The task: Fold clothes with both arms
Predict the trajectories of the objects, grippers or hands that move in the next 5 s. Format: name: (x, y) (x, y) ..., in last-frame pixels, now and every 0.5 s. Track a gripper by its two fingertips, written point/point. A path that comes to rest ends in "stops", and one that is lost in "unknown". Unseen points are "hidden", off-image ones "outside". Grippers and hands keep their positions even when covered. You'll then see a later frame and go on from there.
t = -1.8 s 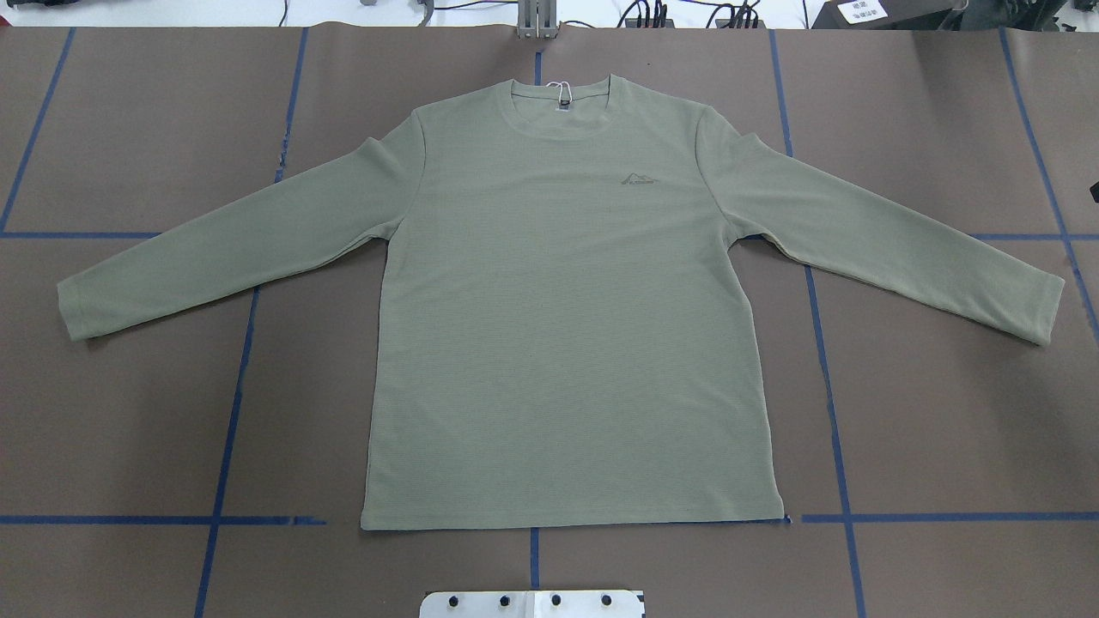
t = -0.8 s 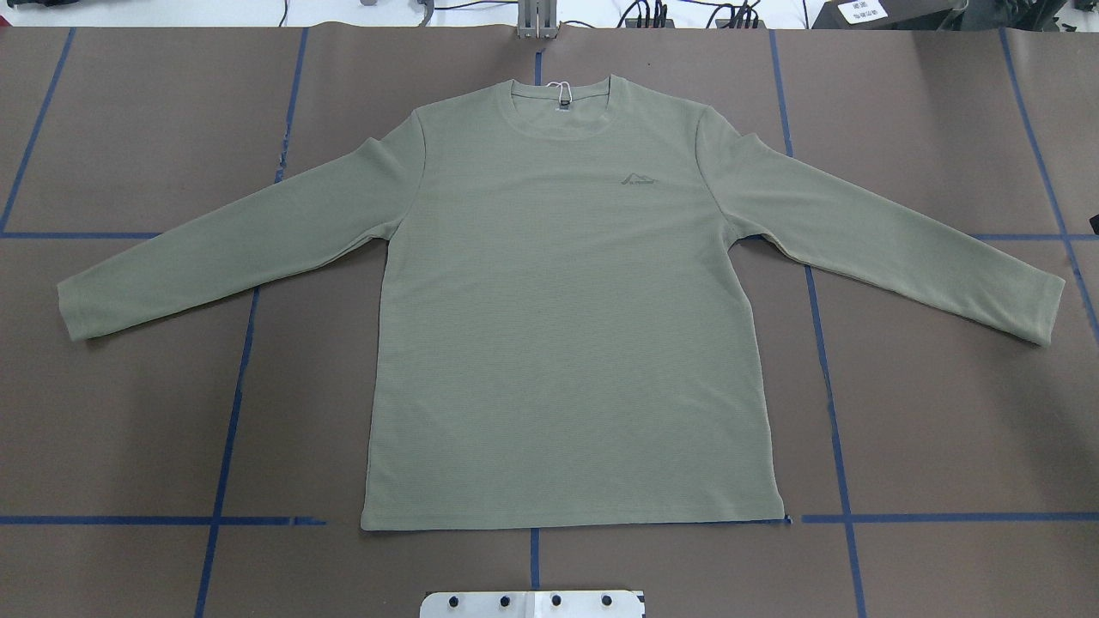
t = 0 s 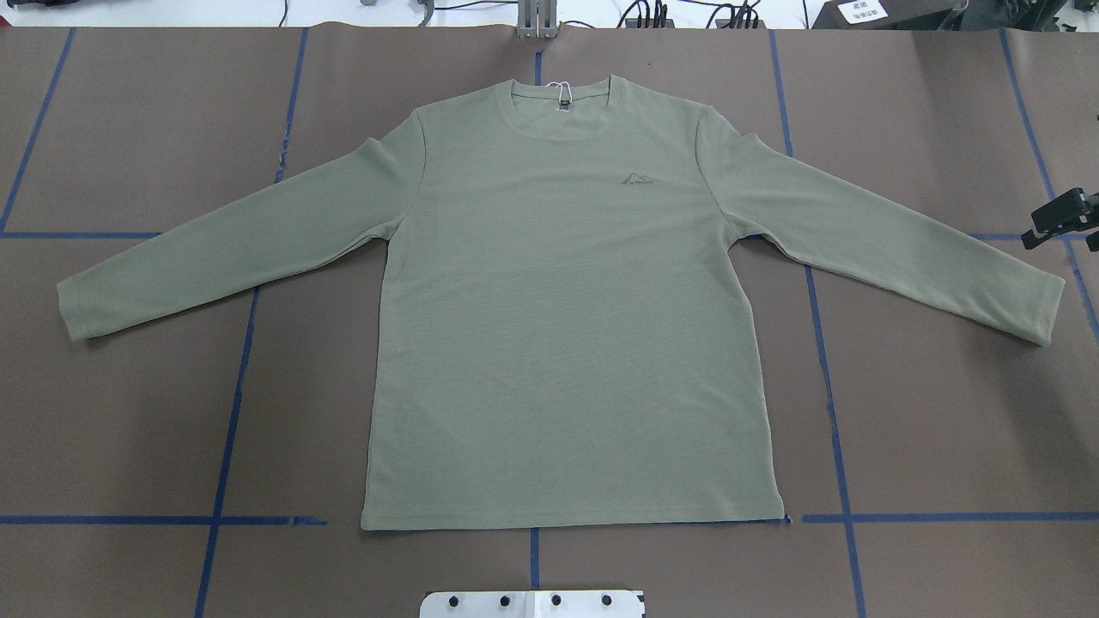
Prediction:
sage green long-sleeve shirt: (563, 302) (563, 302) (563, 302) (563, 302) (563, 302) (563, 302) (552, 301) (536, 301) (524, 303) stops
robot's right gripper: (1021, 244)/(1079, 248) (1033, 268)/(1085, 282) (1037, 282)/(1085, 295) (1033, 284)/(1071, 295) (1045, 291)/(1052, 293) (1039, 275)/(1041, 275) (935, 228)/(937, 229) (654, 191)/(656, 192) (485, 183)/(487, 184) (394, 202)/(419, 216) (365, 150)/(426, 188)

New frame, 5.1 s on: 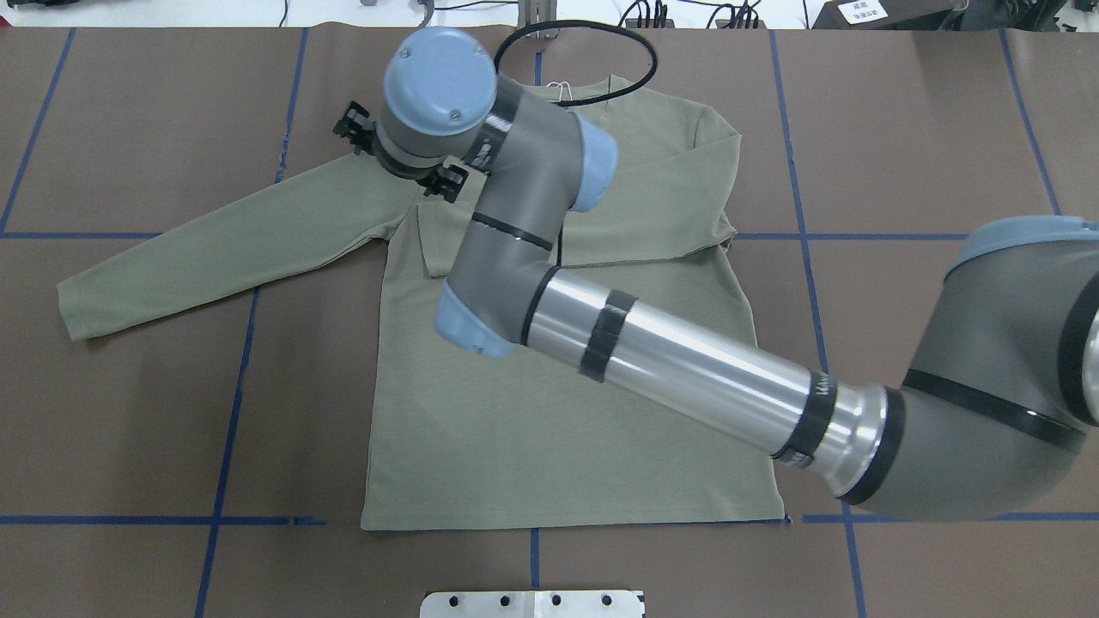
sage green long-sleeve shirt: (520, 304) (520, 304) (520, 304) (520, 304) (521, 304) (527, 304) (532, 304) (547, 305) (564, 309) stops
robot's left gripper: outside outside/(41, 257) (37, 287)/(82, 289) (45, 298)/(88, 301) (59, 300)/(82, 302) (88, 285)/(89, 285) (160, 248)/(161, 248) (435, 212)/(436, 212) (684, 213)/(685, 212) (701, 229)/(737, 210) (587, 284)/(646, 251)
robot's right gripper: (384, 149)/(446, 187) (581, 159)/(639, 199) (648, 171)/(706, 207) (651, 171)/(709, 207) (655, 173)/(712, 209) (663, 179)/(720, 214) (697, 174)/(752, 210) (825, 167)/(882, 195) (906, 173)/(966, 192) (910, 176)/(970, 194) (850, 225)/(909, 249)

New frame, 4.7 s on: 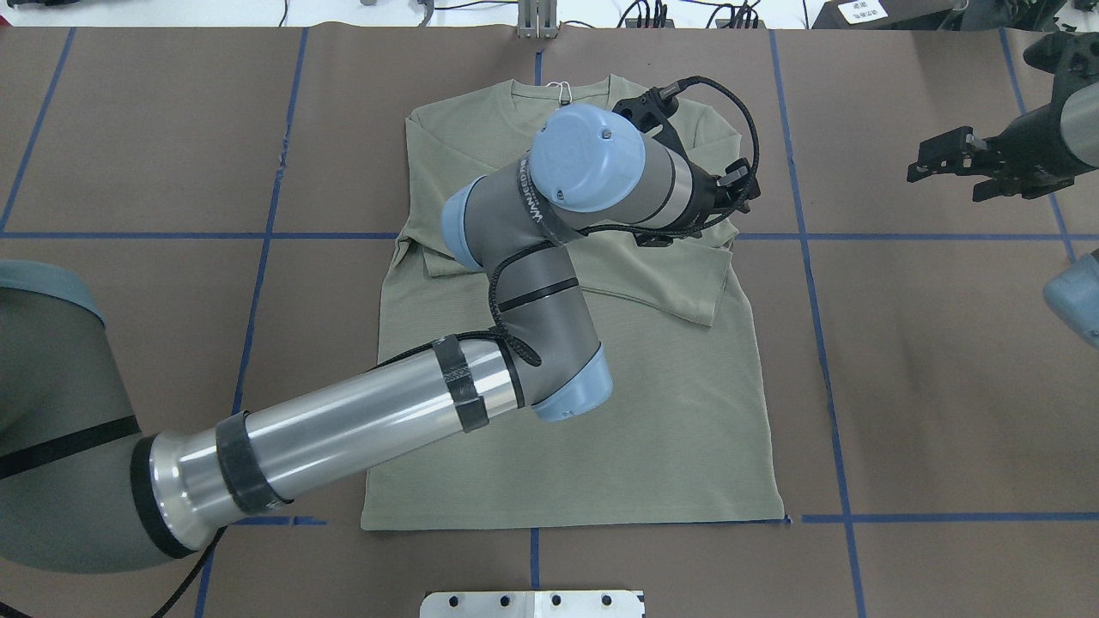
robot's left gripper: (676, 239)/(728, 210) (542, 307)/(599, 276) (468, 340)/(522, 310) (446, 356)/(500, 328) (443, 360)/(497, 332) (443, 361)/(497, 333) (443, 361)/(497, 333) (443, 361)/(497, 333) (427, 398)/(480, 369) (375, 499)/(428, 471) (352, 513)/(401, 488)
robot's right gripper: (896, 184)/(956, 202) (822, 267)/(882, 294) (758, 420)/(820, 452) (751, 497)/(806, 533) (756, 502)/(804, 535) (758, 505)/(799, 533) (754, 503)/(792, 528) (770, 510)/(773, 512) (770, 498)/(772, 499) stops

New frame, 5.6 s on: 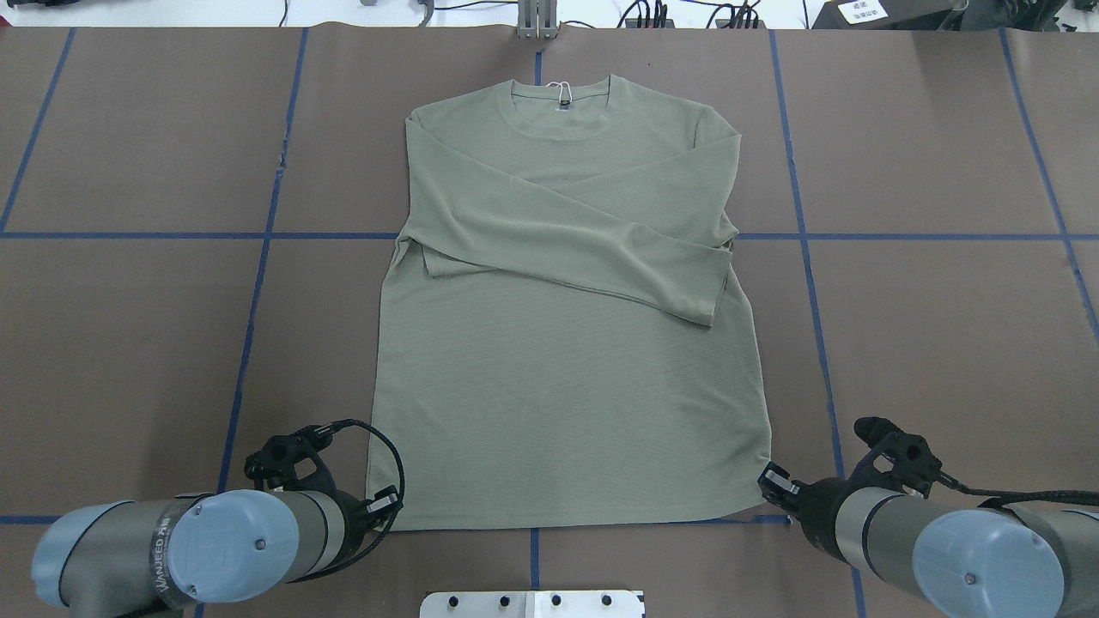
sage green long-sleeve shirt: (568, 311) (568, 320) (563, 355) (559, 305) (556, 266) (553, 253) (550, 241) (548, 230) stops
robot's left gripper: (363, 524)/(383, 513) (363, 539)/(365, 538) (355, 592)/(357, 591) (381, 450)/(383, 449) (371, 257)/(373, 256) (355, 187)/(356, 186) (361, 173)/(362, 172) (348, 174)/(370, 161) (346, 169)/(376, 152) stops
robot's right gripper: (767, 491)/(769, 492) (765, 494)/(767, 496) (804, 526)/(806, 528) (791, 412)/(793, 414) (730, 245)/(732, 245) (711, 156)/(713, 157) (700, 137)/(702, 138) (694, 129)/(706, 135) (693, 180)/(741, 207) (712, 257)/(761, 294) (712, 285)/(757, 320)

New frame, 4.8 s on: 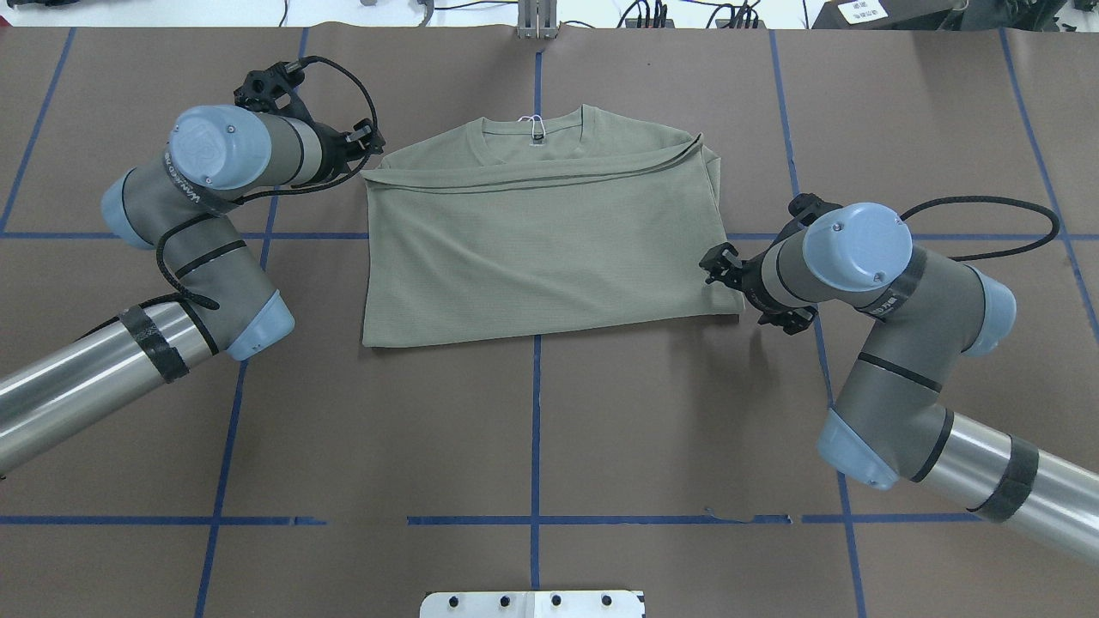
sage green long-sleeve shirt: (548, 230) (548, 230) (547, 230) (571, 256) (619, 306) (639, 356) (655, 406) (656, 409) (656, 409) (631, 381) (599, 344)
robot's left gripper: (347, 167)/(377, 149) (353, 160)/(384, 141) (337, 187)/(369, 167) (333, 234)/(365, 209) (339, 276)/(376, 249) (368, 322)/(410, 295) (396, 381)/(439, 353) (412, 375)/(450, 351) (422, 365)/(452, 345) (431, 347)/(433, 346) (422, 235)/(424, 234)
robot's right gripper: (711, 280)/(758, 316) (718, 295)/(745, 316) (725, 303)/(726, 304) (756, 327)/(758, 328) (787, 446)/(789, 447) (760, 595)/(762, 596) outside (739, 429)/(801, 471) (740, 354)/(800, 393) (735, 341)/(794, 379) (734, 332)/(793, 370)

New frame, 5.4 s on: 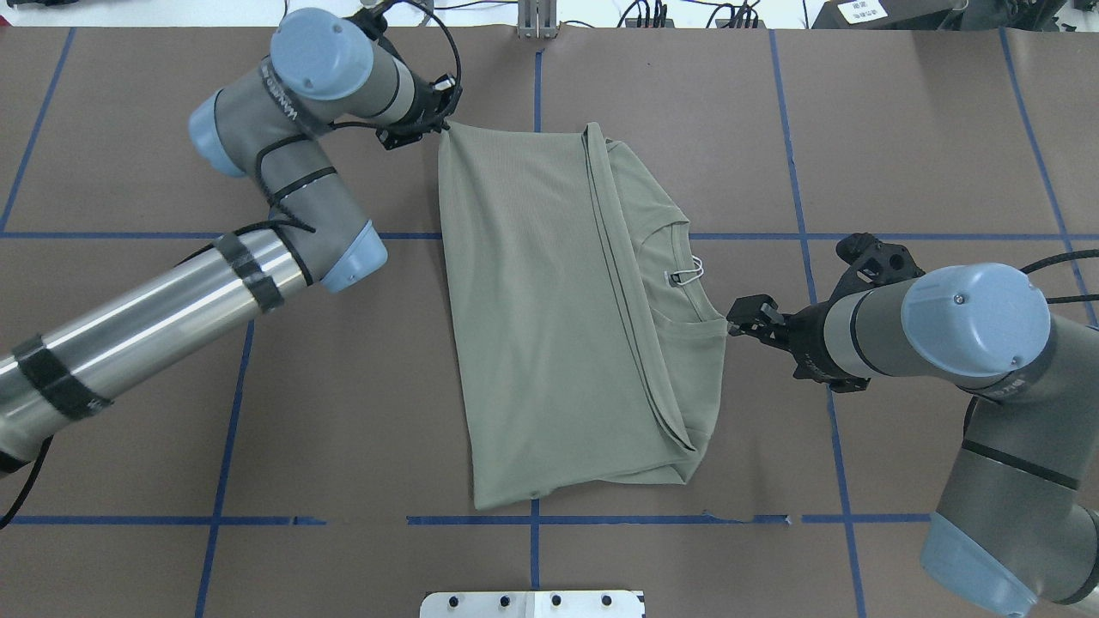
sage green long-sleeve shirt: (575, 318) (564, 300) (552, 283) stops
robot's left gripper: (440, 130)/(442, 129) (447, 79)/(450, 77) (410, 138)/(440, 111) (395, 157)/(427, 130) (388, 164)/(420, 137) (387, 165)/(419, 138) (388, 166)/(419, 139) (388, 165)/(420, 139) (380, 171)/(412, 144) stops
robot's right gripper: (734, 330)/(792, 369) (717, 324)/(775, 363) (654, 327)/(713, 359) (609, 367)/(674, 369) (611, 400)/(671, 376) (627, 409)/(684, 381) (708, 394)/(762, 359) (666, 365)/(722, 333) (610, 332)/(663, 305) (613, 325)/(644, 310) (620, 314)/(625, 312)

